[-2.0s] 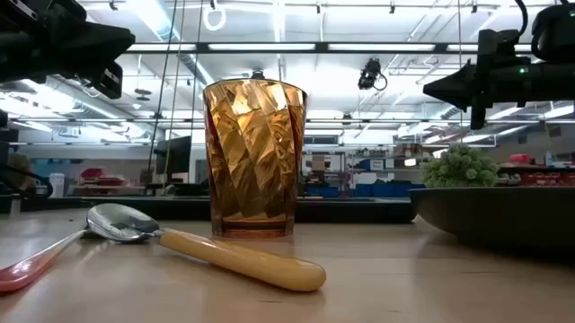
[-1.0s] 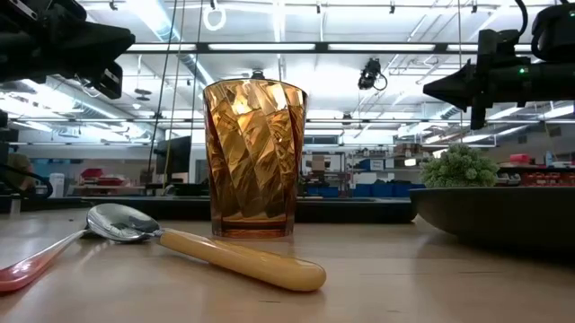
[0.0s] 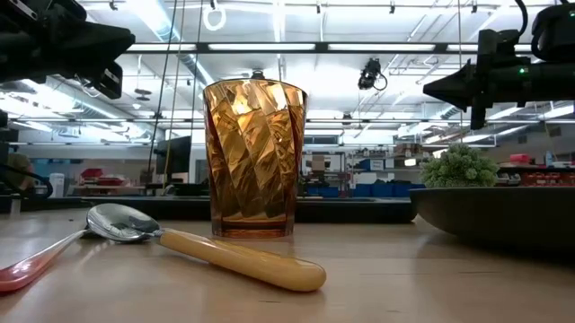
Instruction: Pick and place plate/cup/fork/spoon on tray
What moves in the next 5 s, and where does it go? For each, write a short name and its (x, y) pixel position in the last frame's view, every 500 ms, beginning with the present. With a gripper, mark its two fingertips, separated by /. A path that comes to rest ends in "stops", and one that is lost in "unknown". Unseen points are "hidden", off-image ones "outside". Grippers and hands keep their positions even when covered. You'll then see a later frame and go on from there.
robot's left gripper: (133, 40)/(129, 36) (133, 40)/(129, 36) (134, 31)/(129, 26) (136, 11)/(133, 7) outside (133, 8)/(129, 3) (145, 31)/(143, 27) (149, 64)/(148, 59) (149, 76)/(147, 72) stops
robot's right gripper: (424, 89)/(424, 90) (424, 89)/(424, 90) (424, 96)/(424, 97) (431, 44)/(430, 46) (408, 16)/(407, 17) (351, 51)/(351, 52) (316, 69)/(316, 70) (289, 83)/(290, 90) (265, 83)/(267, 91) (251, 87)/(255, 97) (253, 82)/(259, 93)

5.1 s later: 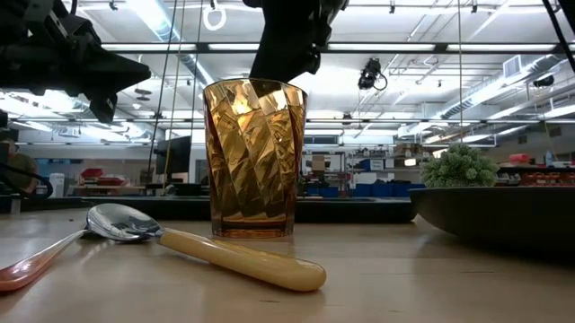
amber faceted cup: (255, 157) (255, 157) (255, 157) (256, 157) (268, 154) (282, 141) (298, 128) (324, 142) (342, 167) (346, 172) (350, 179)
robot's right gripper: (254, 83)/(259, 94) (263, 96)/(268, 106) (263, 105)/(269, 114) (270, 121)/(276, 128) (273, 124)/(275, 127) (281, 131)/(281, 131) (296, 96)/(296, 96) (321, 120)/(321, 120) (343, 143)/(343, 143) (350, 149)/(351, 149) (356, 157)/(357, 157)

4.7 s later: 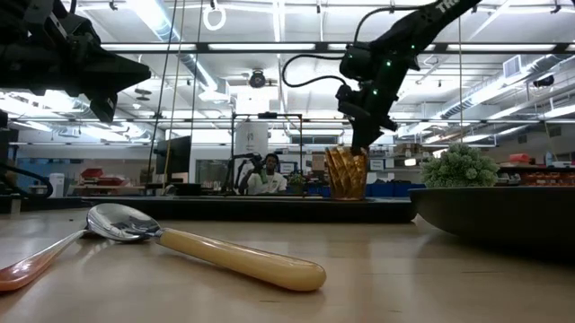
robot's left gripper: (149, 76)/(147, 72) (149, 76)/(147, 72) (149, 76)/(147, 72) (149, 76)/(147, 72) (151, 80)/(147, 69) (139, 52)/(129, 40) (153, 93)/(149, 80) (150, 115)/(149, 102) (148, 132)/(151, 119) (162, 122)/(166, 108) (152, 102)/(150, 89)
robot's right gripper: (353, 155)/(353, 155) (355, 157)/(357, 157) (352, 156)/(354, 157) (352, 156)/(357, 158) (355, 122)/(364, 127) (336, 76)/(342, 83) (312, 67)/(317, 71) (313, 67)/(315, 71) (320, 74)/(319, 77) (332, 73)/(324, 78) (285, 94)/(284, 99)

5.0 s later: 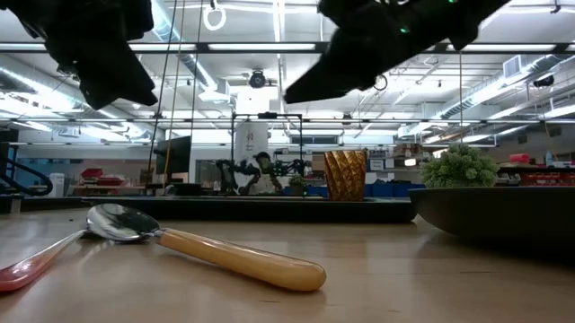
red-handled fork: (47, 256) (47, 256) (47, 256) (47, 256) (47, 256) (47, 256) (46, 253) (43, 246) (40, 245) (36, 235) (35, 231)
robot's left gripper: (152, 102)/(150, 89) (90, 153)/(87, 143) (74, 201)/(66, 192) (100, 192)/(96, 186) (97, 223)/(90, 208) (107, 229)/(100, 215) (109, 228)/(106, 221) (96, 227)/(95, 225) (94, 211)/(93, 210) (83, 204)/(82, 203) (96, 211)/(92, 206)
robot's right gripper: (285, 94)/(284, 99) (253, 103)/(258, 110) (254, 91)/(260, 101) (255, 91)/(260, 101) (257, 89)/(262, 99) (257, 89)/(263, 100) (257, 90)/(263, 100) (257, 90)/(263, 100) (269, 87)/(274, 97) (282, 64)/(286, 74) (328, 105)/(325, 118)

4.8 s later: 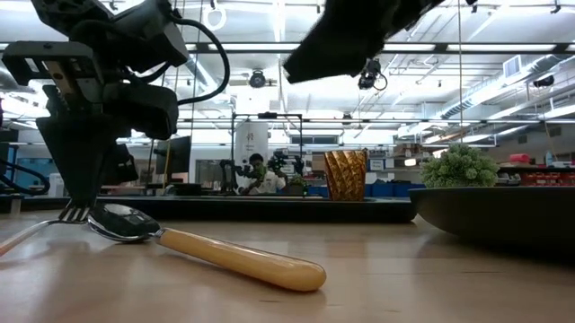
dark round plate: (517, 221) (517, 221) (517, 221) (517, 221) (517, 221) (501, 146) (436, 123) (349, 175) (334, 180) (322, 184) (310, 188)
robot's left gripper: (84, 205)/(83, 204) (95, 204)/(87, 194) (92, 180)/(83, 168) (109, 157)/(101, 145) (106, 159)/(98, 148) (139, 163)/(133, 156) (170, 160)/(167, 157) (210, 136)/(211, 135) (219, 129)/(220, 127) stops
robot's right gripper: (288, 71)/(291, 82) (414, 144)/(406, 153) (498, 165)/(490, 176) (523, 193)/(511, 202) (542, 207)/(536, 212) (542, 200)/(541, 200) (466, 178)/(466, 179) (425, 180)/(426, 180) (414, 179)/(414, 179) (391, 194)/(393, 196) (382, 177)/(392, 183)

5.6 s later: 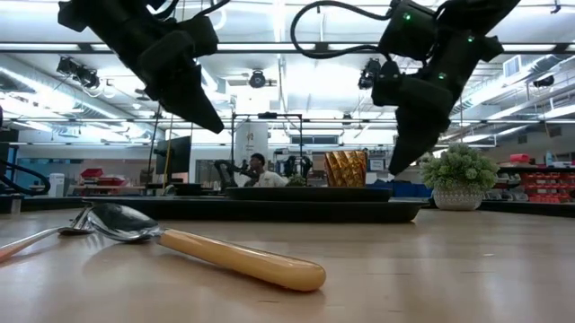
robot's left gripper: (220, 130)/(221, 128) (219, 130)/(221, 127) (222, 131)/(225, 130) (225, 136)/(228, 135) (221, 138)/(224, 135) (222, 138)/(224, 134) (222, 137)/(224, 134) (221, 140)/(224, 138) (188, 157)/(189, 156) (186, 159)/(188, 157) (181, 161)/(182, 159)
robot's right gripper: (390, 171)/(391, 174) (394, 176)/(391, 172) (351, 147)/(351, 146) (308, 145)/(310, 143) (310, 147)/(313, 146) (318, 153)/(320, 152) (322, 156)/(324, 154) (298, 138)/(300, 136) (306, 125)/(307, 125) (337, 165)/(334, 163) (364, 180)/(357, 175)

